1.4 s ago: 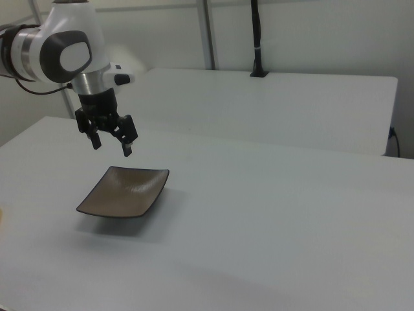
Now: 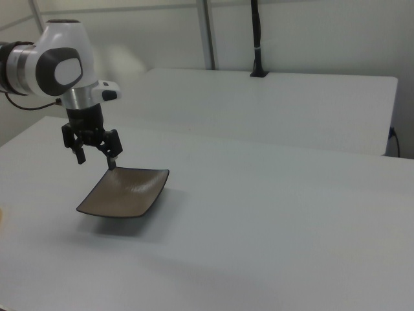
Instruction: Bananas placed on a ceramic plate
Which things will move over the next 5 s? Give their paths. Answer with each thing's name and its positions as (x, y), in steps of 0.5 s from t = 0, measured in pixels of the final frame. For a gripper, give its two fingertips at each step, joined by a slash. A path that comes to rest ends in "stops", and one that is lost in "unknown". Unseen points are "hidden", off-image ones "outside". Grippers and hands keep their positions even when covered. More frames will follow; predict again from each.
yellow banana: (0, 217) (0, 217) (0, 217) (0, 217) (0, 217) (0, 215) (15, 203) (32, 191) (67, 189) (110, 192) (139, 194)
gripper: (113, 169)/(85, 164) (77, 170)/(48, 167) (26, 180)/outside (2, 194)/outside outside outside outside (25, 197)/(15, 197) (89, 175)/(79, 176) (131, 177)/(119, 178) (144, 174)/(116, 175)

